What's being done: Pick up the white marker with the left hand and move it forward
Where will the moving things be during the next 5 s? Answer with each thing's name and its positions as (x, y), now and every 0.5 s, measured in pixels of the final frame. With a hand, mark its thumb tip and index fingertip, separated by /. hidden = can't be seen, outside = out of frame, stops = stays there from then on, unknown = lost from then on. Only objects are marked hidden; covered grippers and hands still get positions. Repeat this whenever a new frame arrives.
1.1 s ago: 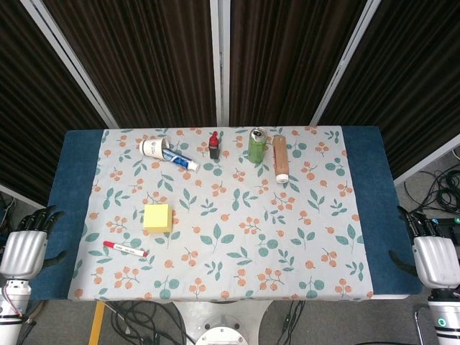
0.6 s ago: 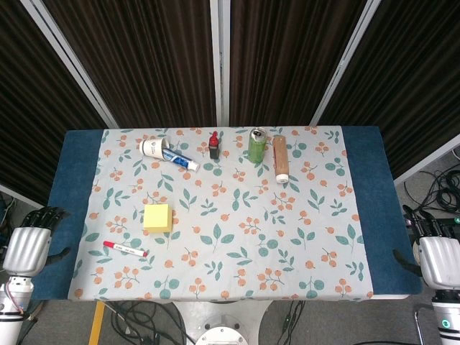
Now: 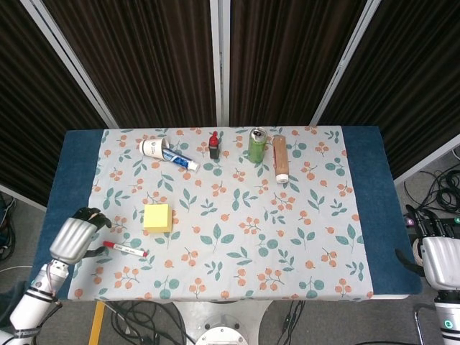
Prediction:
white marker with red cap: (125, 249) (125, 249) (125, 249) (125, 249) (125, 249) (126, 247) (117, 239) (113, 229) (131, 222) (156, 216) (162, 212)
yellow cube: (157, 218) (157, 218) (157, 218) (157, 218) (157, 218) (157, 218) (157, 218) (157, 218) (166, 218) (187, 216) (195, 215)
left robot hand: (104, 249)/(110, 226) (117, 257)/(124, 236) (120, 255)/(125, 240) (119, 253)/(123, 242) (119, 252)/(122, 243) (118, 250)/(121, 242) (108, 244)/(110, 235) (105, 234)/(106, 226) (122, 226)/(124, 219) (147, 220)/(150, 212) (155, 216)/(158, 209)
right robot hand: (396, 249)/(406, 206) (395, 249)/(406, 205) (395, 250)/(406, 205) (396, 251)/(407, 206) (396, 251)/(408, 207) (396, 252)/(408, 207) (396, 251)/(409, 206) (398, 250)/(410, 206) (399, 250)/(412, 206) (402, 251)/(415, 206) (403, 252)/(417, 206)

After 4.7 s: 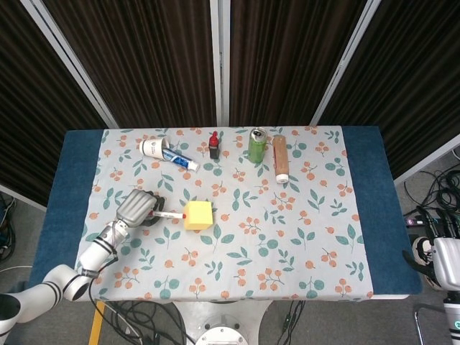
white marker with red cap: (165, 214) (160, 211) (153, 218) (167, 216) (181, 214) (196, 211) (208, 207) (205, 205) (179, 207) stops
yellow cube: (198, 215) (193, 216) (191, 216) (198, 214) (211, 213) (228, 211) (240, 209) (245, 208) stops
left robot hand: (157, 218)/(160, 210) (153, 216)/(156, 208) (145, 221)/(148, 213) (157, 218)/(161, 211) (172, 216)/(176, 208) (188, 212)/(192, 206) (200, 209)/(204, 202) (196, 208)/(201, 201) (168, 213)/(173, 199) (128, 218)/(130, 190) (81, 224)/(73, 190)
right robot hand: (403, 252)/(417, 206) (403, 252)/(417, 206) (404, 253)/(418, 208) (408, 254)/(422, 209) (410, 255)/(424, 210) (411, 256)/(426, 210) (414, 256)/(429, 211) (414, 256)/(430, 211) (410, 255)/(423, 209) stops

